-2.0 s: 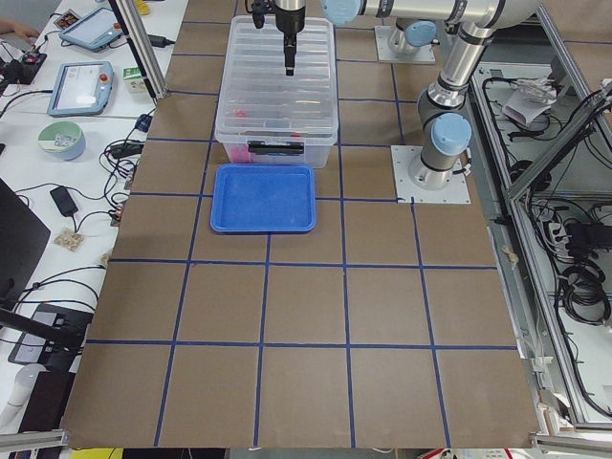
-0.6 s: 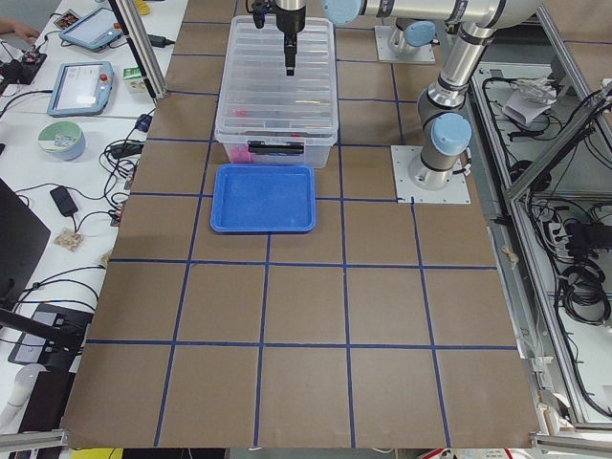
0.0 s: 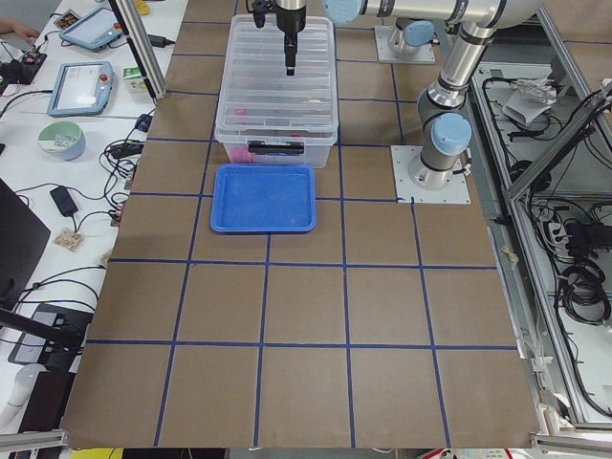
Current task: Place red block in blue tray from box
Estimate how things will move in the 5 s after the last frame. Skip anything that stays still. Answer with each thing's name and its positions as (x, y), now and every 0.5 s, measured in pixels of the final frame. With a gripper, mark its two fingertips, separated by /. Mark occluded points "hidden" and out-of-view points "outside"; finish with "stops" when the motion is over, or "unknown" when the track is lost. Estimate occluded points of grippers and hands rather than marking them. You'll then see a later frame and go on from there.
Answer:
clear plastic box lid: (278, 73) (279, 59) (281, 45) (281, 37) stops
robot's left gripper: (290, 76)/(290, 57) (290, 76)/(291, 57) (290, 76)/(290, 57) (290, 76)/(290, 57) (290, 76)/(291, 56) (286, 80)/(287, 60) (279, 108)/(281, 89) (288, 124)/(289, 106) (293, 134)/(294, 115) (294, 137)/(294, 119) (294, 141)/(294, 122)
robot's right gripper: (280, 24)/(280, 11) (280, 14)/(279, 0) (279, 1)/outside outside outside outside outside outside stops

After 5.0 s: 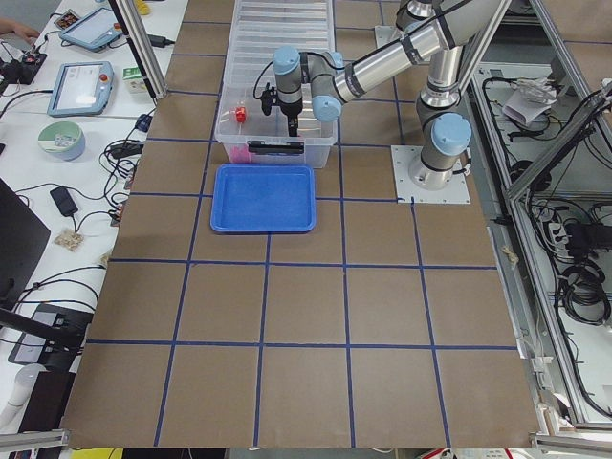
red block: (297, 137) (297, 137) (297, 137) (297, 137) (295, 137) (283, 140) (272, 145) (271, 164) (270, 183) (269, 202) (269, 202)
robot's left gripper: (294, 142)/(294, 123) (295, 147)/(295, 128) (295, 151)/(295, 132) (295, 147)/(295, 139) (284, 135)/(284, 128) (273, 118)/(273, 111) (269, 151)/(269, 142) (267, 190)/(268, 181) (268, 205)/(269, 196) (262, 199)/(265, 176) (262, 145)/(263, 121)

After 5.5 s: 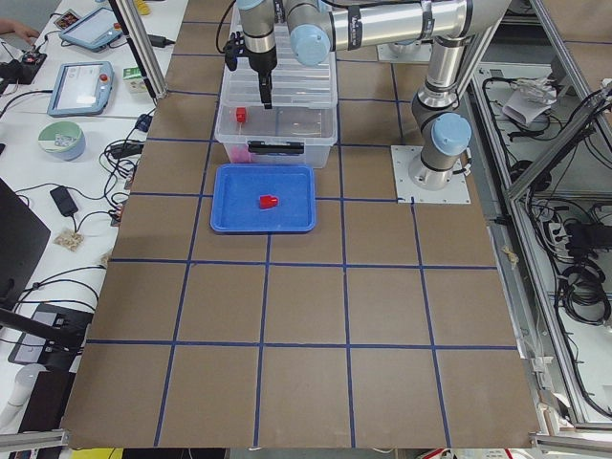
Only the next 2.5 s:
clear plastic box lid: (280, 50) (279, 62) (278, 70) stops
robot's left gripper: (269, 108)/(269, 87) (277, 83)/(278, 65) (278, 78)/(278, 59) (282, 79)/(281, 60) (287, 76)/(285, 57) (287, 76)/(286, 57)
robot's right gripper: (286, 4)/outside (286, 14)/(286, 4) (287, 18)/(286, 8) (285, 4)/outside outside outside

